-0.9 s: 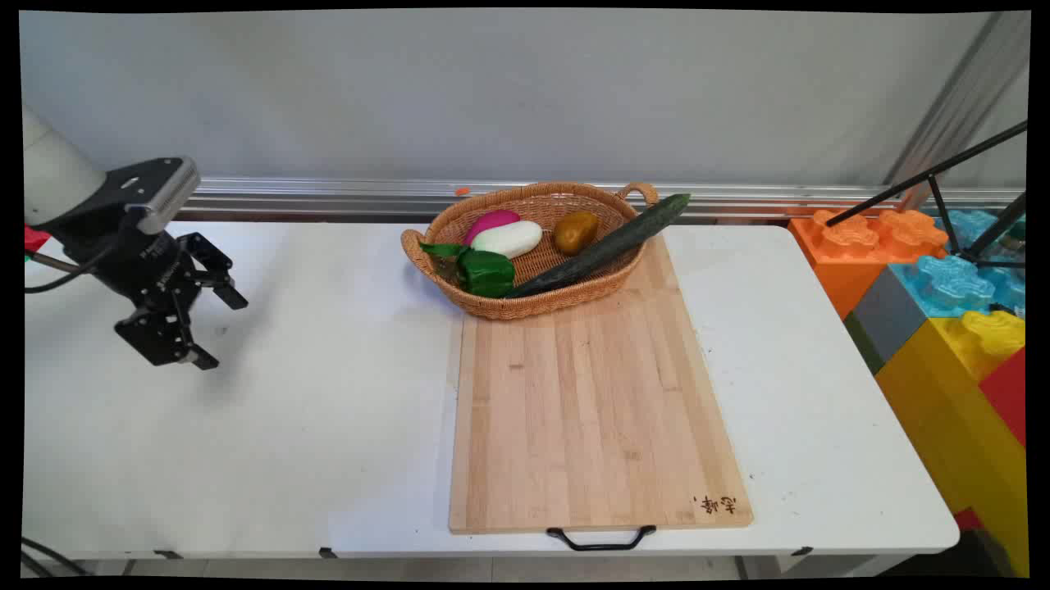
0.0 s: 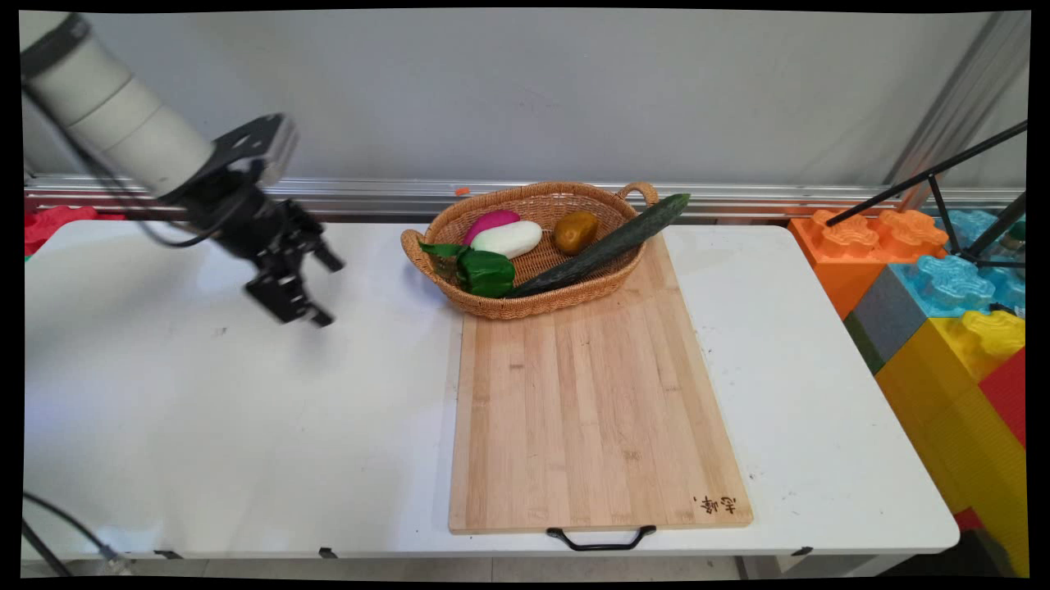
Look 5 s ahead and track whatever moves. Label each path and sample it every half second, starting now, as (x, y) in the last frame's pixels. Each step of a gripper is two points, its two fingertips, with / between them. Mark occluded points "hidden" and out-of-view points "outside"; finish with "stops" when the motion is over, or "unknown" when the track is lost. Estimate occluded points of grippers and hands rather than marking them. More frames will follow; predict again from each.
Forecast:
brown potato: (574, 231) (574, 231) (574, 231) (574, 231) (574, 231) (574, 231) (574, 231) (574, 230) (598, 212) (623, 200) (633, 266)
black robot gripper: (326, 321)/(340, 267) (430, 265)/(438, 228) (513, 217)/(506, 197) (554, 205)/(540, 191) (574, 213)/(559, 200) (584, 225)/(569, 212) (584, 228)/(569, 215) (579, 226)/(571, 216) (602, 208)/(593, 199) (626, 195)/(616, 186) (637, 263)/(625, 250)

